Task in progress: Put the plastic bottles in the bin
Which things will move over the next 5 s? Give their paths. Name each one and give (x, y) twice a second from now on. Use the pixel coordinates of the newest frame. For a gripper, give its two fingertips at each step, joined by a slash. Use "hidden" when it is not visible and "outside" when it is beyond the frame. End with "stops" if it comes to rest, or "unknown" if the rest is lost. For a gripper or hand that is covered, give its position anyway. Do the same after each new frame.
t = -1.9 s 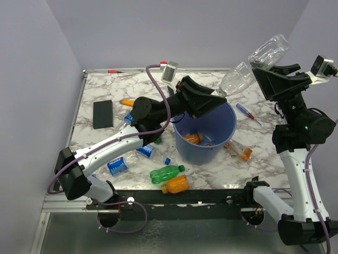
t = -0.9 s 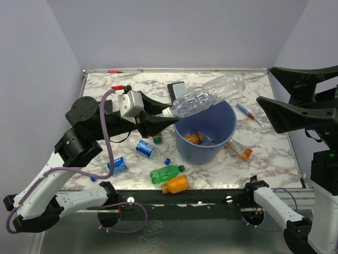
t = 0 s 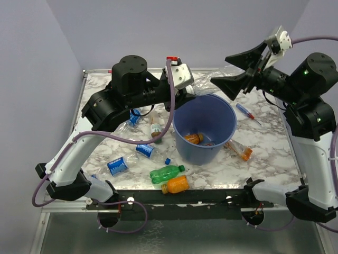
clear unlabeled bottle: (218, 81) (219, 89) (216, 97) (209, 100) (205, 100) (208, 99) (214, 99) (216, 101) (215, 101) (218, 94) (209, 115)
robot's left gripper: (192, 87)/(196, 96) (189, 91)/(191, 100) (199, 98)/(200, 107) (193, 99)/(195, 107) (193, 100)/(194, 108) (175, 88)/(187, 116) (197, 91)/(206, 115) (211, 103)/(212, 121) (211, 105)/(213, 118) (206, 97)/(214, 106) (211, 107)/(220, 118)
robot's right gripper: (212, 78)/(225, 59) (215, 98)/(229, 75) (199, 106)/(212, 83) (195, 106)/(208, 84) (197, 104)/(206, 90) (200, 96)/(210, 86) (198, 93)/(203, 88) (203, 91)/(205, 86) (209, 90)/(217, 81) (256, 107)/(267, 105) (252, 110)/(265, 111)

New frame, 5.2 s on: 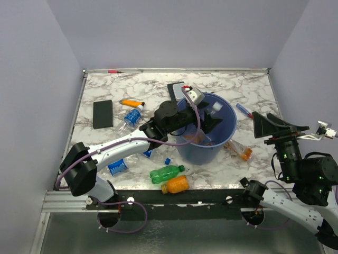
clear unlabeled bottle: (205, 125) (200, 132) stops
blue-label bottle with white cap: (130, 120) (130, 120) (130, 120) (130, 120) (130, 120) (130, 120) (129, 110) (122, 86) (130, 61) (161, 79) (167, 91)
robot's left gripper: (209, 104)/(222, 118) (194, 97)/(210, 112) (121, 86)/(140, 79) (113, 112)/(132, 108) (121, 119)/(138, 119) (125, 120)/(135, 119) (123, 124)/(136, 124) (119, 112)/(128, 111) (127, 62)/(135, 63) (165, 86)/(171, 93) (168, 95)/(173, 104)
robot's right gripper: (254, 111)/(268, 112) (245, 110)/(260, 111) (238, 115)/(254, 116) (240, 120)/(256, 120) (238, 122)/(253, 122) (237, 122)/(253, 121) (236, 121)/(252, 120) (238, 114)/(254, 112) (228, 98)/(246, 94) (190, 88)/(207, 76) (167, 80)/(182, 70)

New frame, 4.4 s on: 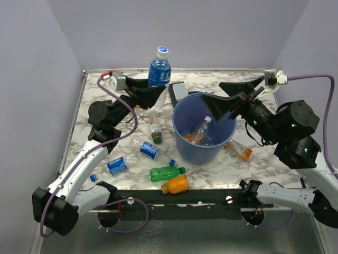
blue-label bottle with white cap: (159, 76) (165, 88) (169, 96) (171, 96) (189, 96) (209, 107) (206, 122) (198, 131) (193, 135) stops
small orange bottle: (193, 139) (193, 139) (193, 139) (193, 139) (193, 139) (193, 139) (193, 139) (189, 141) (186, 142) stops
robot's left gripper: (158, 78)/(164, 84) (168, 94)/(172, 102) (169, 96)/(174, 105) (169, 97)/(174, 105) (156, 88)/(170, 108) (139, 85)/(159, 97) (137, 86)/(158, 95) (139, 88)/(160, 96) (141, 89)/(162, 98) (148, 89)/(168, 97) (128, 97)/(146, 94)
robot's right gripper: (201, 94)/(217, 82) (169, 83)/(186, 72) (168, 76)/(178, 69) (167, 78)/(173, 74) (182, 74)/(188, 71) (232, 81)/(239, 79) (201, 102)/(207, 100) (187, 115)/(193, 114) (183, 118)/(199, 114) (218, 96)/(239, 97) (229, 106)/(249, 109)

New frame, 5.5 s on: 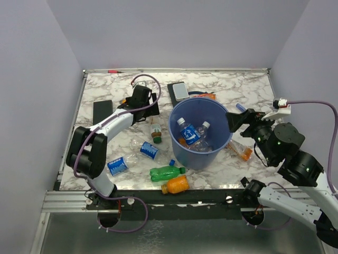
brown drink bottle with green cap: (155, 127) (155, 127) (149, 124) (147, 94) (141, 74) (135, 73) (136, 74) (147, 76) (176, 79) (183, 92) (174, 101)
robot's left gripper: (140, 113)/(157, 110) (146, 122)/(159, 121) (145, 116)/(152, 115) (133, 56)/(140, 57) (133, 60)/(133, 62) (130, 61)/(127, 62) (131, 63)/(129, 64) (133, 63)/(129, 64) (125, 59)/(145, 71) (158, 76)/(170, 102) (168, 86)/(173, 108)
robot's right gripper: (227, 112)/(245, 113) (227, 114)/(245, 115) (225, 113)/(242, 114) (207, 91)/(218, 89) (176, 97)/(184, 90) (154, 98)/(161, 89) (149, 96)/(153, 90) (150, 96)/(153, 92) (199, 92)/(204, 87) (193, 113)/(199, 109) (181, 113)/(186, 109)

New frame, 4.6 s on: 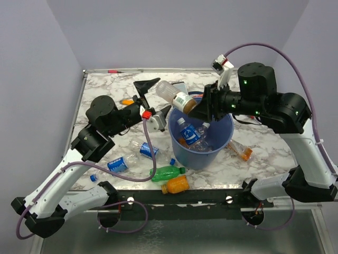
brown drink bottle with green cap: (177, 98) (173, 102) (173, 104) (172, 103) (177, 100) (183, 96) (192, 101) (199, 103) (202, 116) (199, 120) (209, 116)
robot's left gripper: (161, 79)/(171, 104) (168, 86)/(173, 107) (167, 90)/(171, 102) (167, 90)/(171, 103) (168, 92)/(175, 105) (189, 96)/(197, 107) (199, 104)/(205, 114) (181, 100)/(193, 120) (130, 98)/(152, 103) (128, 104)/(150, 108) (129, 104)/(152, 108)
robot's right gripper: (189, 114)/(195, 111) (181, 114)/(187, 110) (182, 115)/(188, 111) (183, 112)/(188, 109) (190, 108)/(200, 98) (189, 96)/(198, 81) (184, 85)/(189, 77) (191, 84)/(197, 78) (198, 97)/(205, 94) (191, 104)/(198, 101) (207, 100)/(215, 97)

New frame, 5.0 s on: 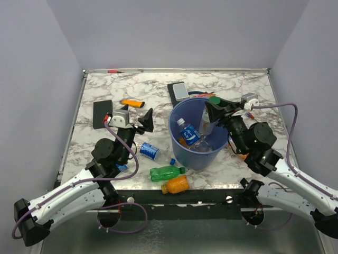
clear unlabeled bottle: (198, 136) (198, 136) (198, 136) (198, 136) (198, 136) (191, 133) (180, 129) (176, 126) stops
blue-label bottle with white cap: (192, 137) (192, 137) (192, 137) (192, 137) (192, 137) (185, 135) (175, 132) (171, 129) stops
brown drink bottle with green cap: (209, 116) (208, 116) (210, 124) (212, 132) (212, 131) (205, 128) (193, 123) (188, 119) stops
blue plastic bin: (200, 132) (200, 132) (200, 132) (200, 132) (200, 132) (193, 130) (182, 126) (177, 123) stops
small orange bottle: (186, 142) (186, 142) (186, 142) (186, 142) (186, 142) (180, 141) (170, 137) (167, 135) stops
robot's left gripper: (129, 104)/(152, 108) (131, 105)/(153, 108) (133, 105)/(155, 109) (140, 95)/(163, 97) (129, 106)/(151, 107) (128, 106)/(151, 107) (126, 106)/(149, 106) (111, 110)/(133, 105) (110, 110)/(132, 105) (112, 110)/(135, 105) (115, 109)/(137, 105)
robot's right gripper: (207, 100)/(215, 97) (202, 101)/(211, 98) (198, 105)/(218, 98) (214, 100)/(236, 102) (216, 120)/(234, 124) (215, 122)/(221, 123) (200, 109)/(205, 110) (192, 100)/(210, 102) (224, 127)/(242, 132) (222, 140)/(240, 144) (223, 132)/(230, 134)

